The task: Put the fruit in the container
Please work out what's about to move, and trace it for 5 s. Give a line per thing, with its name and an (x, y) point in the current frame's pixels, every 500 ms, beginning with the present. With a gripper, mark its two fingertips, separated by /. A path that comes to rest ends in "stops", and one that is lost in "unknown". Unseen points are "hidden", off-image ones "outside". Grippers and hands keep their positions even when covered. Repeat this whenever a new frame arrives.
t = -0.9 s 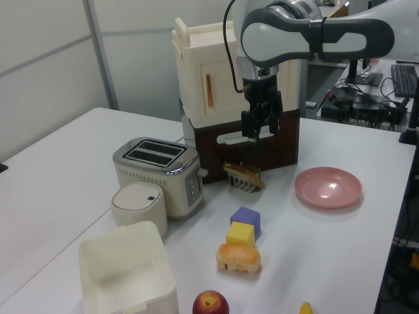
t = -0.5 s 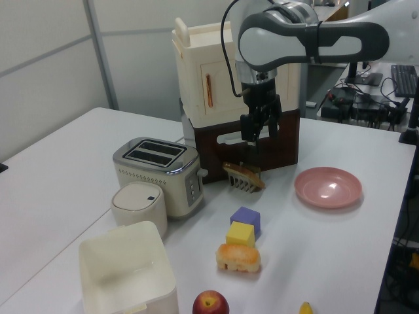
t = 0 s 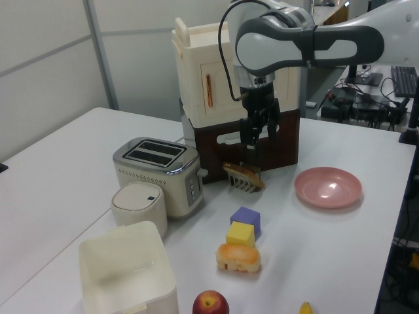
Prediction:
yellow banana: (306, 310) (306, 310) (306, 310) (306, 310) (306, 310) (306, 310) hidden hidden hidden (238, 258) (191, 234)
gripper: (273, 140)/(256, 156) (272, 142)/(256, 158) (257, 165)/(244, 185) (226, 224)/(220, 251) (234, 288)/outside outside outside outside outside (250, 281)/(258, 292) (186, 222)/(183, 233)

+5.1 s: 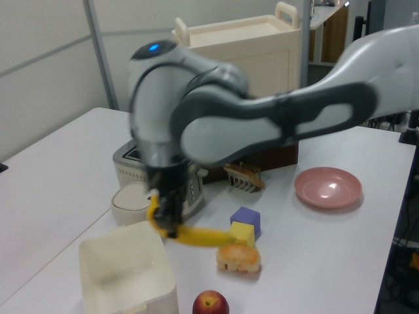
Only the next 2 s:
yellow banana: (185, 231) (148, 272) (122, 298) stops
gripper: (177, 226)/(172, 237) (136, 253)/(121, 263) (144, 237)/(107, 255) (195, 192)/(165, 213) (237, 150)/(218, 170)

